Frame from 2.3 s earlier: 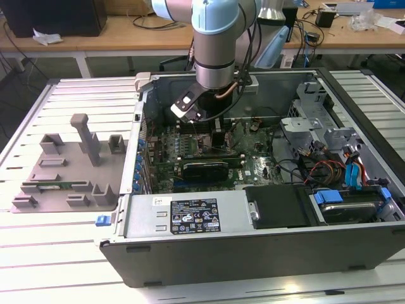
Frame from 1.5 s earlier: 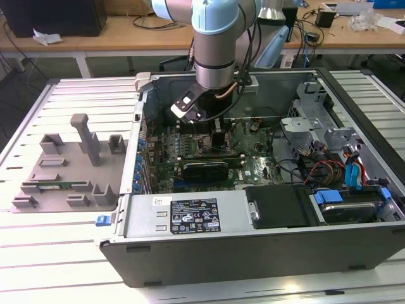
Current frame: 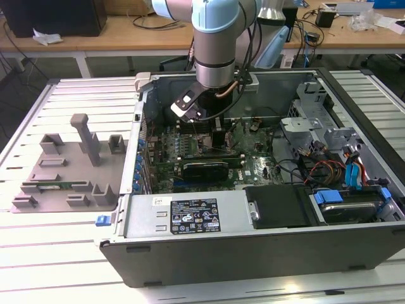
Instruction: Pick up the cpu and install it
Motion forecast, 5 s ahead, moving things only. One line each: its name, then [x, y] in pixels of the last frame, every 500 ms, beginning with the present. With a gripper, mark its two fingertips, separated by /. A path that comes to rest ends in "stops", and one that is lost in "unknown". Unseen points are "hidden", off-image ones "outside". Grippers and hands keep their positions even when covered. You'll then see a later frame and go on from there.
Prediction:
gripper: [217, 151]/[214, 137] [217, 151]/[214, 137] [216, 150]/[214, 138] [216, 150]/[214, 138] [217, 151]/[214, 137] [217, 148]/[214, 134] [217, 147]/[215, 132] [216, 143]/[215, 136] stops

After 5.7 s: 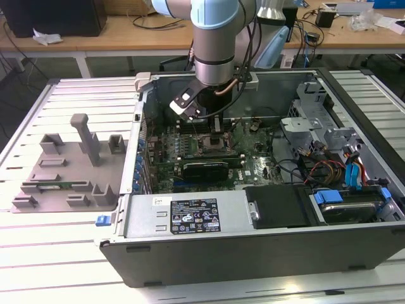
gripper: [215, 143]/[215, 143] [215, 144]/[215, 143] [215, 144]/[215, 143] [215, 142]/[215, 142] [215, 137]/[215, 137] [216, 130]/[216, 130] [216, 126]/[216, 126] stops

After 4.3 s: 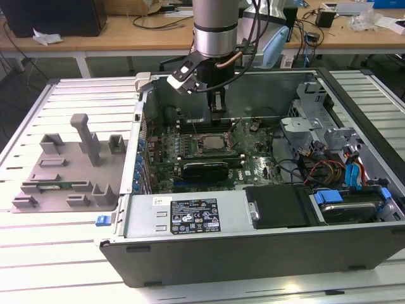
gripper: [216, 126]/[216, 126] [216, 126]/[216, 126] [216, 126]/[216, 126] [216, 123]/[216, 123] [217, 120]/[217, 120] [217, 120]/[217, 120] [224, 120]/[224, 119] [232, 119]/[232, 119] [237, 119]/[237, 119] [247, 119]/[247, 119] [252, 119]/[252, 119]

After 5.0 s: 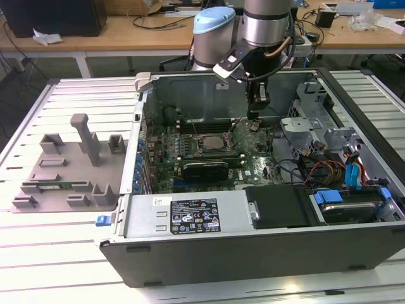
metal CPU socket load plate: [236, 134] [236, 134] [236, 134] [236, 134] [235, 134] [233, 133] [232, 133] [225, 137] [219, 140] [214, 143] [214, 143]
gripper: [252, 119]/[252, 119] [253, 123]/[253, 122] [255, 126]/[255, 126] [255, 127]/[255, 126] [255, 128]/[255, 128] [251, 129]/[251, 128] [246, 129]/[246, 128] [238, 129]/[238, 129] [229, 129]/[229, 129] stops

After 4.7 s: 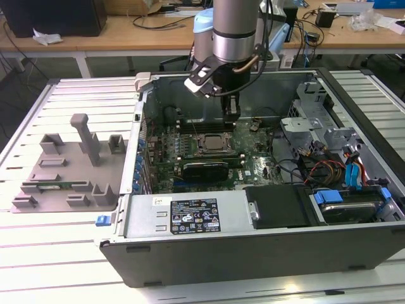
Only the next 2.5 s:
gripper: [228, 129]/[228, 129] [226, 129]/[226, 129] [223, 129]/[223, 129] [222, 130]/[222, 130] [221, 132]/[221, 131] [219, 133]/[219, 133]

